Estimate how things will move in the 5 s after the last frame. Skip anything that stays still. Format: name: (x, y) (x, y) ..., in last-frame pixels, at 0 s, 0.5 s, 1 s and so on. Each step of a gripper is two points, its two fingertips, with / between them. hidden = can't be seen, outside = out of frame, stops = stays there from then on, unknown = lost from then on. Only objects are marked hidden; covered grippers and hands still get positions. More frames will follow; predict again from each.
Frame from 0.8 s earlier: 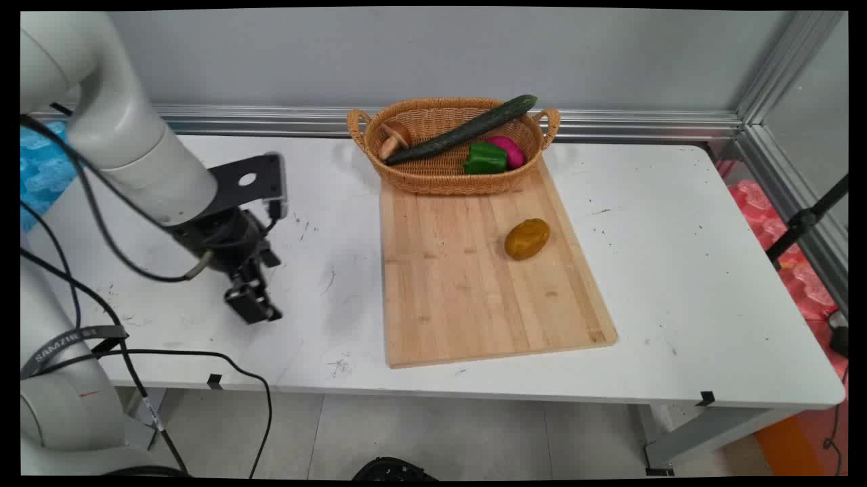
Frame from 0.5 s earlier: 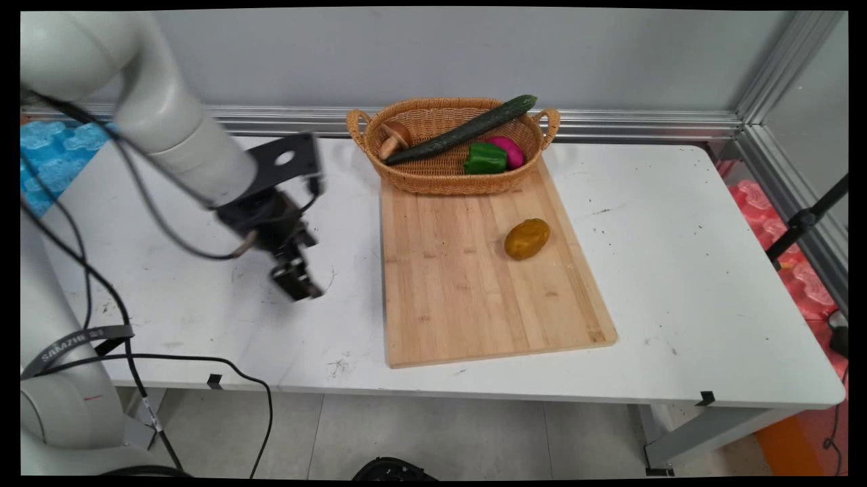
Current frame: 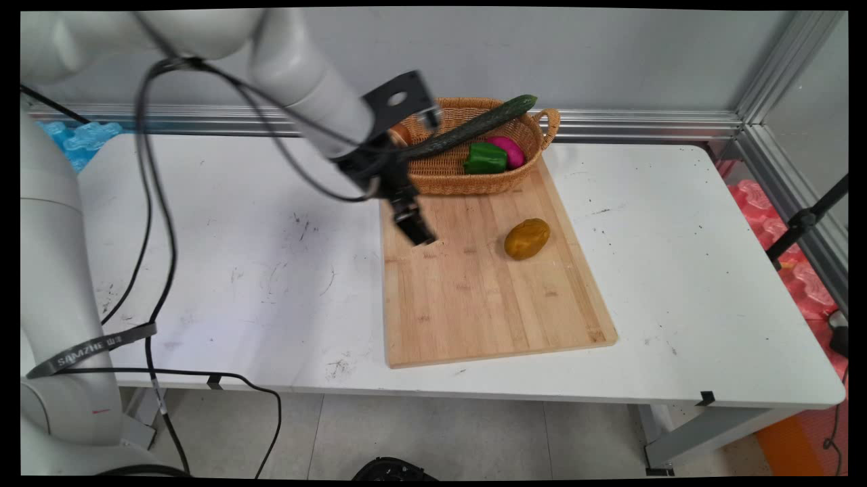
brown potato: (527, 239) (527, 239) (527, 239) (528, 239) (536, 227) (542, 194) (525, 164) (485, 157) (445, 150) (427, 149) (425, 156)
black robot gripper: (427, 243)/(412, 195) (505, 224)/(483, 178) (539, 237)/(513, 192) (541, 245)/(521, 211) (549, 236)/(532, 212) (554, 202)/(539, 182) (534, 174)/(522, 153) (492, 168)/(483, 146) (449, 162)/(444, 139) (430, 162)/(426, 138) (429, 168)/(424, 138)

